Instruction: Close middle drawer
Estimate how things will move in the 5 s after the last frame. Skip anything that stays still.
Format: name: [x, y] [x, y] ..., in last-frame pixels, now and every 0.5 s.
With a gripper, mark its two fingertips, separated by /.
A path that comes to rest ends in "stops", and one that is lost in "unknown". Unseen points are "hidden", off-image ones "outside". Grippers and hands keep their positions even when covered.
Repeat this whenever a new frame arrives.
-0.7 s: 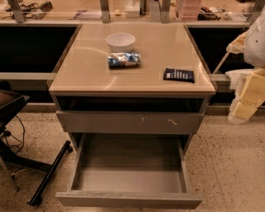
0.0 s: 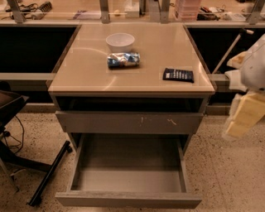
grey wooden drawer: [130, 169] [130, 169] [130, 169] [130, 169] [130, 169] [130, 169] [130, 169] [130, 168] [130, 167] [130, 165] [130, 157]
robot gripper: [226, 137]/[228, 63] [220, 153]/[223, 81] [214, 170]/[218, 99] [201, 194]/[208, 123] [186, 209]/[193, 154] [178, 210]/[184, 173] [169, 210]/[176, 189] [159, 210]/[167, 205] [153, 210]/[162, 204] [149, 210]/[159, 202] [151, 210]/[163, 191]

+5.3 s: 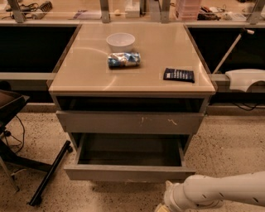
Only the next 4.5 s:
grey wooden drawer: [130, 151] [130, 151] [130, 147] [130, 145] [130, 145] [130, 145] [130, 145] [130, 143] [130, 141] [130, 138]
robot gripper: [152, 210]/[167, 182] [150, 210]/[167, 176] [147, 203]/[168, 164] [145, 189]/[166, 154] [142, 183]/[162, 149] [143, 194]/[165, 157] [143, 210]/[166, 176] [144, 204]/[167, 170] [145, 195]/[167, 163] [146, 187]/[168, 157]

